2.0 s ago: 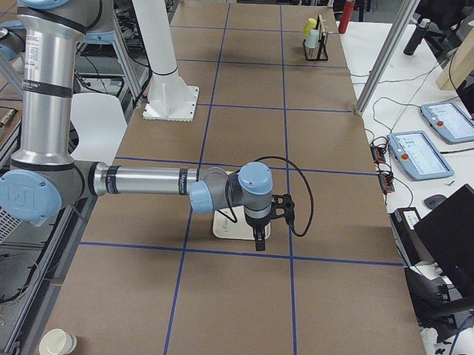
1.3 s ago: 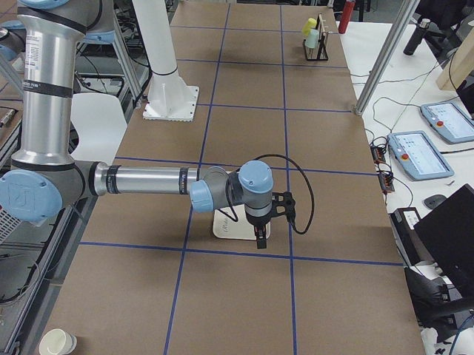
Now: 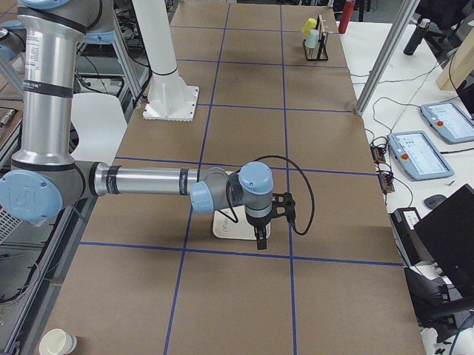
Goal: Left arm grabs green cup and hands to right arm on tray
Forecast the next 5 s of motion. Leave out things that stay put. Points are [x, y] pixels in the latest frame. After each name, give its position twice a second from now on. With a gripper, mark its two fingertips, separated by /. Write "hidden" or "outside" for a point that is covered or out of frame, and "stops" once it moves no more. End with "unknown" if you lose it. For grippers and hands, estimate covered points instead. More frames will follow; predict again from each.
robot's left gripper: outside/[286, 5] [305, 5]/[301, 11] [316, 14]/[312, 21] [321, 20]/[317, 29] [319, 26]/[315, 35] [317, 28]/[314, 37] [317, 29]/[315, 38] stops

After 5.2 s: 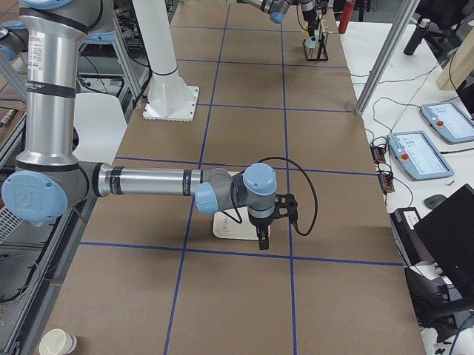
pale green cup: [312, 38] [312, 38] [312, 38] [312, 38] [312, 35] [313, 28] [314, 21] [308, 25] [299, 35] [285, 46] [266, 57]
robot's left gripper: [315, 33]/[313, 41] [315, 33]/[313, 41] [315, 34]/[314, 40] [315, 33]/[314, 39] [315, 29]/[313, 35] [320, 17]/[319, 23] [319, 13]/[318, 18] [312, 19]/[312, 22] [301, 35]/[302, 35] [288, 43]/[290, 40] [269, 56]/[271, 52]
robot's right gripper: [260, 221]/[263, 245] [260, 221]/[263, 245] [260, 221]/[263, 245] [260, 220]/[263, 245] [260, 220]/[263, 245] [261, 220]/[264, 244] [261, 218]/[264, 242] [268, 197]/[269, 222] [284, 173]/[282, 197] [293, 150]/[288, 174] [295, 128]/[289, 152]

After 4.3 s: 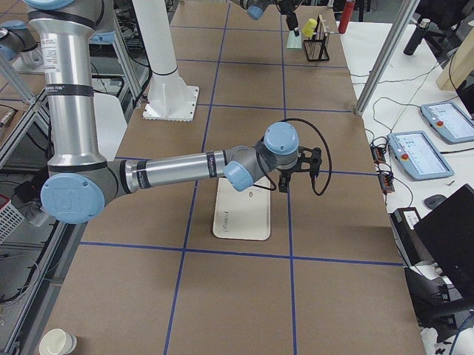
pale green cup: [294, 40] [275, 51] [257, 63] [240, 61] [240, 55] [249, 48] [253, 44] [251, 43] hidden hidden hidden
robot's left gripper: [294, 39]/[296, 37] [279, 49]/[281, 45] [259, 63]/[261, 57] [238, 67]/[241, 58] [240, 60]/[244, 49] [246, 56]/[252, 45] [252, 51]/[258, 40] [249, 47]/[255, 36] stops
robot's right gripper: [290, 161]/[286, 185] [297, 139]/[290, 162] [289, 117]/[282, 140] [281, 84]/[273, 107] [270, 61]/[262, 84] [255, 46]/[248, 68] [252, 32]/[245, 53] [253, 30]/[246, 52] [253, 28]/[246, 49] [254, 23]/[247, 44] [254, 23]/[248, 44]

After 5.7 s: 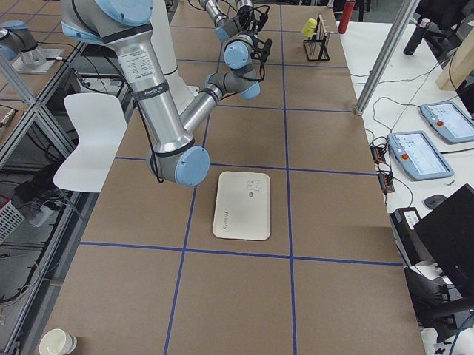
pale green cup: hidden hidden hidden hidden hidden hidden hidden [266, 119] [255, 146] [247, 175] [244, 186]
robot's left gripper: [248, 46]/[254, 35] [247, 46]/[254, 35] [247, 46]/[254, 34] [246, 45]/[255, 29] [249, 49]/[256, 33] [252, 58]/[256, 47] [252, 56]/[251, 53] [255, 43]/[250, 47] [262, 27]/[255, 34] [272, 17]/[262, 23] [274, 11]/[265, 16]
robot's right gripper: [254, 28]/[251, 39] [252, 31]/[250, 39] [251, 34]/[250, 36] [251, 36]/[250, 37] [258, 45]/[257, 46] [273, 70]/[272, 70] [277, 92]/[276, 93] [268, 116]/[267, 117] [257, 138]/[256, 139] [249, 167]/[249, 167] [241, 186]/[241, 186]

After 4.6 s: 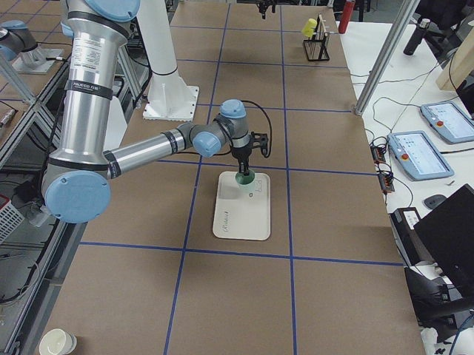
pale green cup: [245, 182] [244, 187] [243, 192] [243, 192] [243, 192] hidden hidden hidden hidden hidden hidden
robot's left gripper: [273, 14]/[264, 20] [273, 11]/[265, 16] [273, 11]/[265, 16] [273, 10]/[265, 15] outside/[268, 6] outside outside stops
robot's right gripper: [247, 174]/[247, 174] [241, 187]/[241, 188] [251, 176]/[250, 184] [261, 167]/[262, 183] [269, 188]/[273, 208] [263, 222]/[269, 247] [253, 235]/[258, 261] [252, 236]/[256, 262] [254, 233]/[257, 259] [255, 232]/[259, 258] [257, 230]/[260, 256]

